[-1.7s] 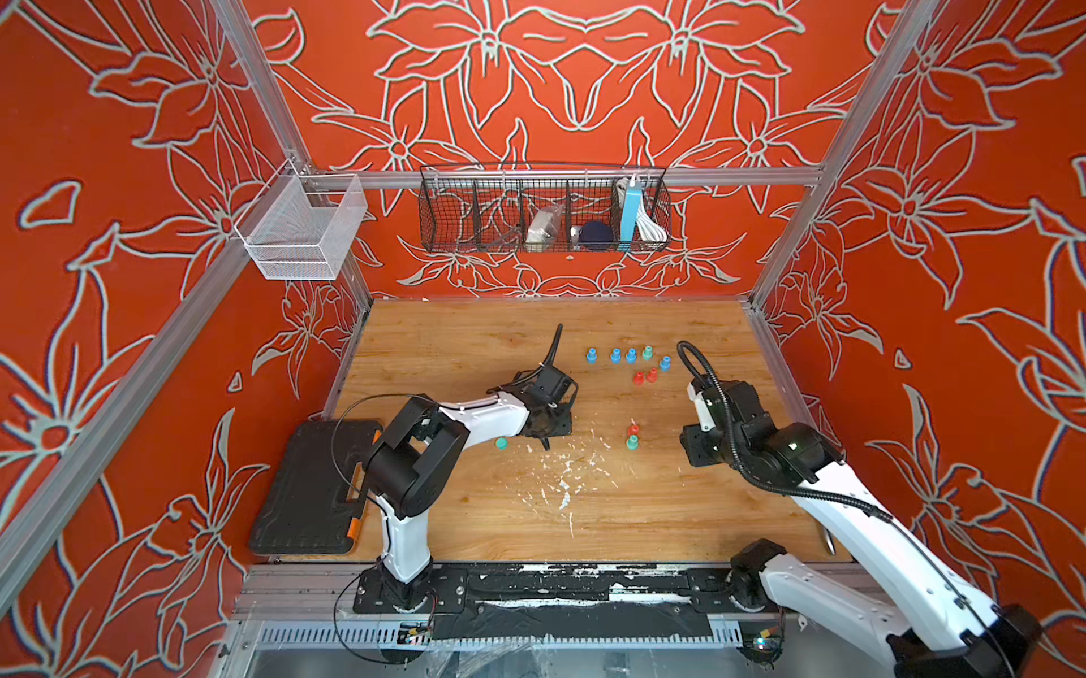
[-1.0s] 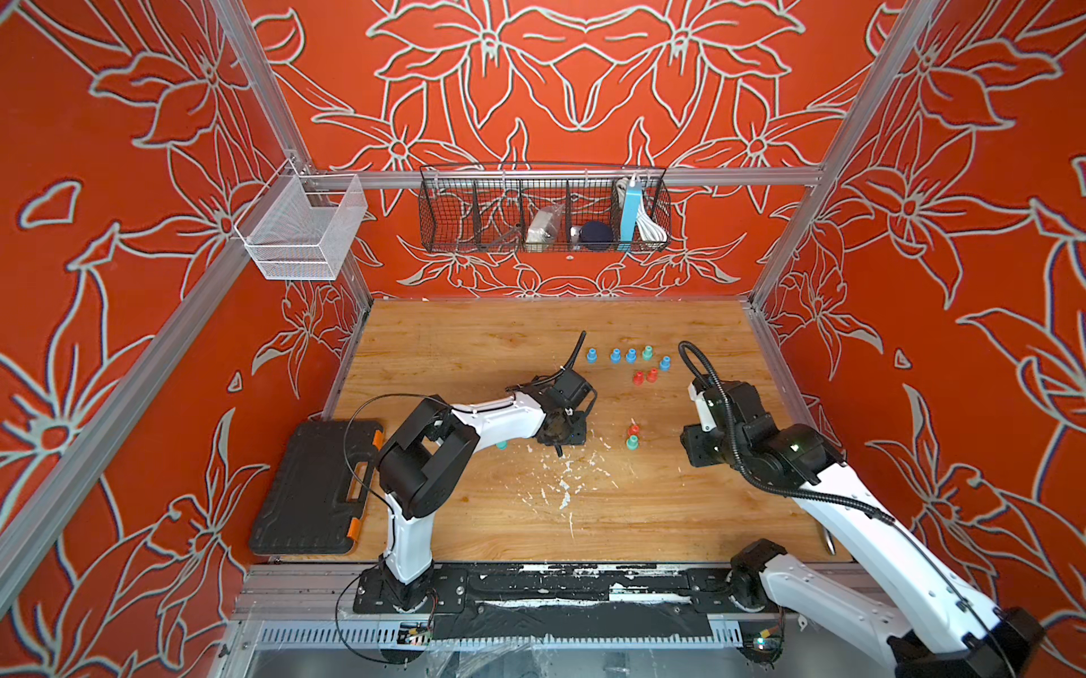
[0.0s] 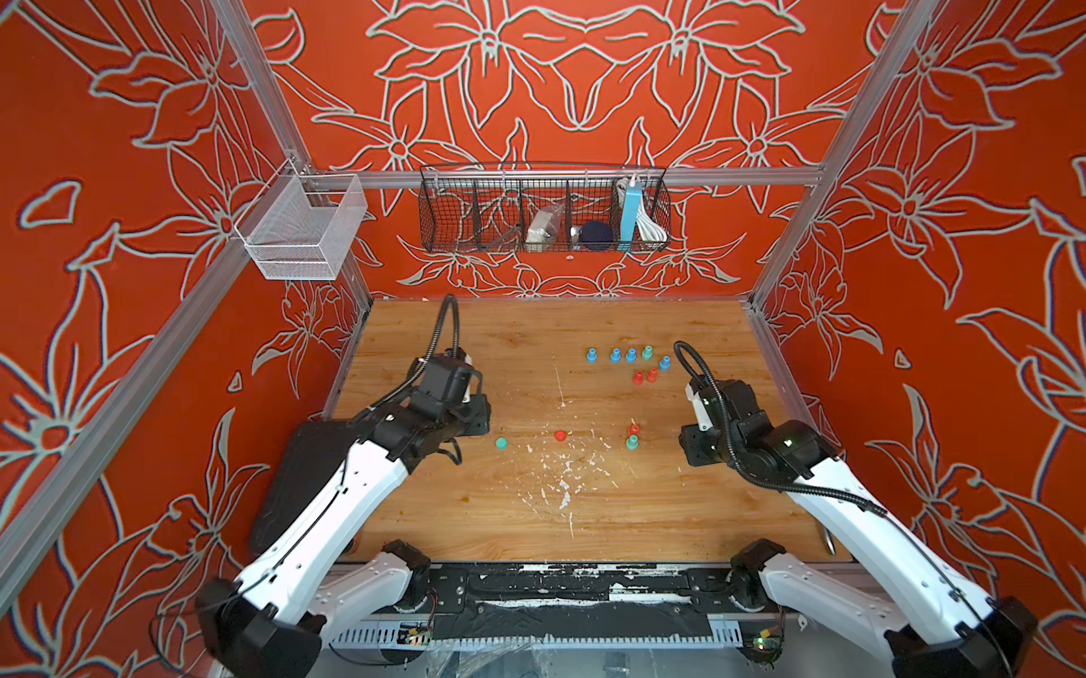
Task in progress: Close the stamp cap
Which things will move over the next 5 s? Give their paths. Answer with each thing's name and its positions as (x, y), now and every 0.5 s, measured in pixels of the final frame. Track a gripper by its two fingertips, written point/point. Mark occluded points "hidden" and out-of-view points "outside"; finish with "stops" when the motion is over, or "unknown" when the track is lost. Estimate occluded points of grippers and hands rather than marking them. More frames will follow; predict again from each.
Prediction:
left gripper: (473, 414)/(472, 427) (459, 428)/(457, 442) (448, 439)/(446, 453) stops
right gripper: (694, 441)/(697, 454) (680, 437)/(684, 450) (665, 432)/(669, 445) (647, 424)/(650, 437) (632, 419)/(636, 431) (631, 419)/(635, 431) (631, 422)/(635, 433) (631, 424)/(634, 432) (627, 415)/(629, 421) (586, 407)/(590, 414) (560, 420)/(565, 427)

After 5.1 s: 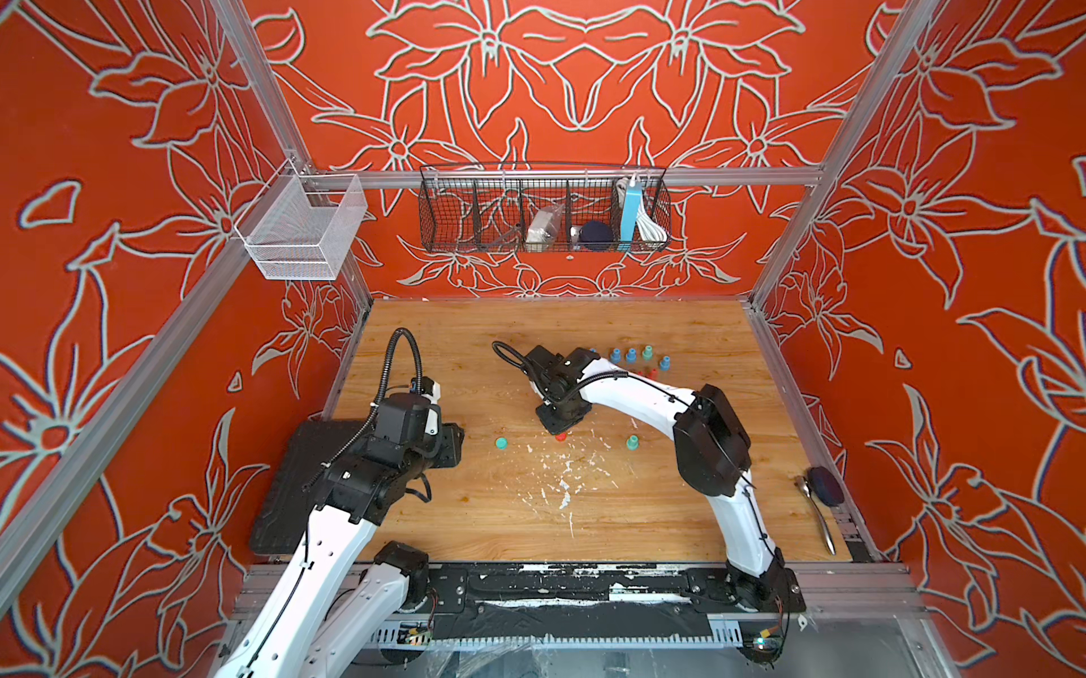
red stamp cap: (560, 436) (560, 436) (560, 436) hidden hidden hidden hidden hidden hidden (621, 381) (621, 381)
right gripper: (557, 422)/(562, 429) (557, 425)/(562, 432) (557, 425)/(562, 432) (557, 428)/(562, 435) (557, 430)/(563, 436) (560, 428)/(565, 435) (575, 413)/(579, 419) (602, 392)/(605, 399) (617, 380)/(619, 386) (622, 373)/(623, 379) (621, 371)/(623, 378)

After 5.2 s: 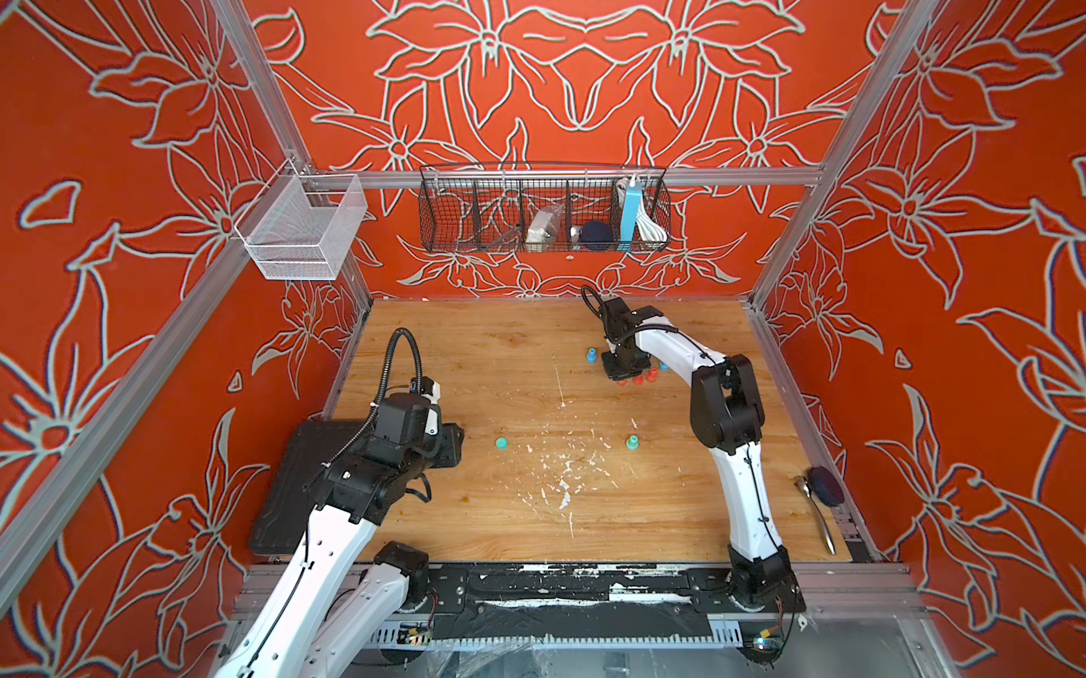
left gripper: (448, 439)/(446, 453) (448, 439)/(446, 453) (448, 439)/(446, 453) (448, 438)/(446, 451) (448, 436)/(446, 449) (485, 432)/(484, 447) (495, 433)/(494, 447) (507, 434)/(507, 447) (524, 435)/(524, 446) (545, 434)/(545, 444) (567, 431)/(567, 441)
right gripper: (621, 371)/(623, 378) (621, 370)/(623, 379) (621, 370)/(624, 381) (637, 378)/(640, 390) (663, 392)/(667, 405) (689, 431)/(692, 444) (692, 437)/(696, 450) stops

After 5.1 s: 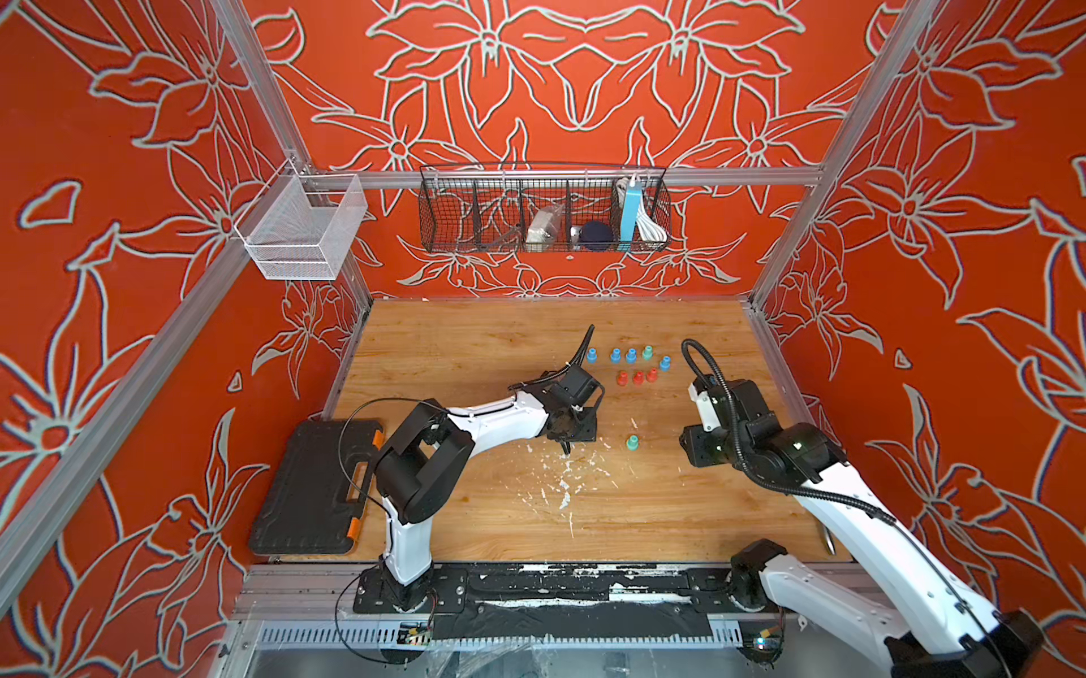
left gripper: (572, 431)/(572, 441) (509, 431)/(507, 443) (463, 446)/(460, 459) stops
right gripper: (696, 441)/(699, 454) (694, 441)/(697, 454) (691, 441)/(694, 454) (679, 439)/(682, 453) (648, 432)/(652, 446) (642, 433)/(646, 446) (636, 433)/(640, 446) (630, 434)/(635, 446) (630, 434)/(635, 446) (631, 438)/(635, 446) (624, 429)/(627, 436)

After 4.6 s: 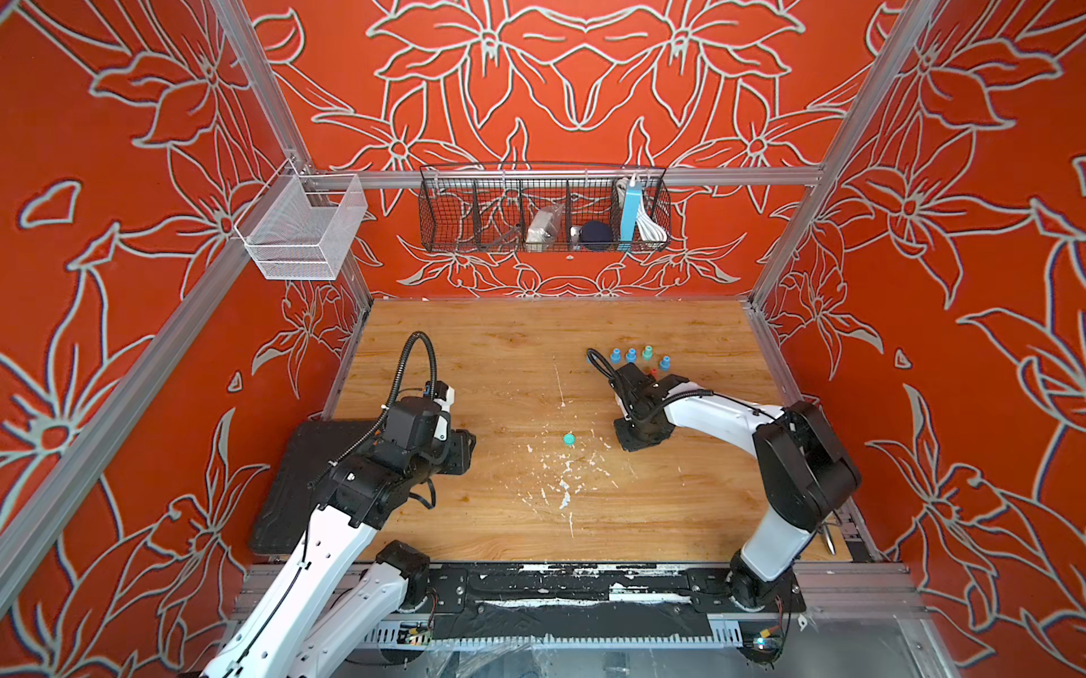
right gripper: (631, 439)/(635, 446) (622, 426)/(625, 433) (603, 422)/(607, 429) (572, 430)/(577, 437) (567, 431)/(572, 437) (565, 434)/(570, 440) (565, 434)/(570, 441) (565, 435)/(570, 442) (566, 433)/(571, 440) (583, 420)/(587, 427) (602, 404)/(605, 411)

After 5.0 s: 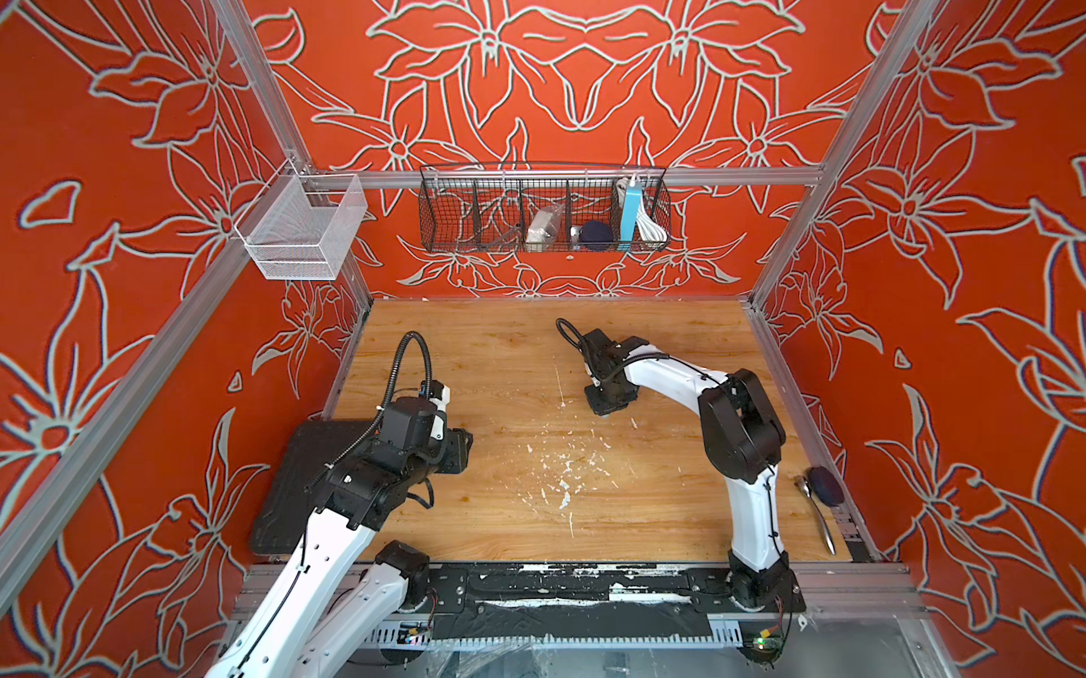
right gripper: (602, 403)/(606, 410) (601, 387)/(605, 394) (601, 376)/(604, 382) (601, 372)/(604, 379) (602, 371)/(605, 378) (602, 370)/(606, 376) (608, 365)/(611, 377) (617, 358)/(620, 370) (637, 355)/(640, 367) (693, 398)/(695, 411) (720, 431)/(719, 445)

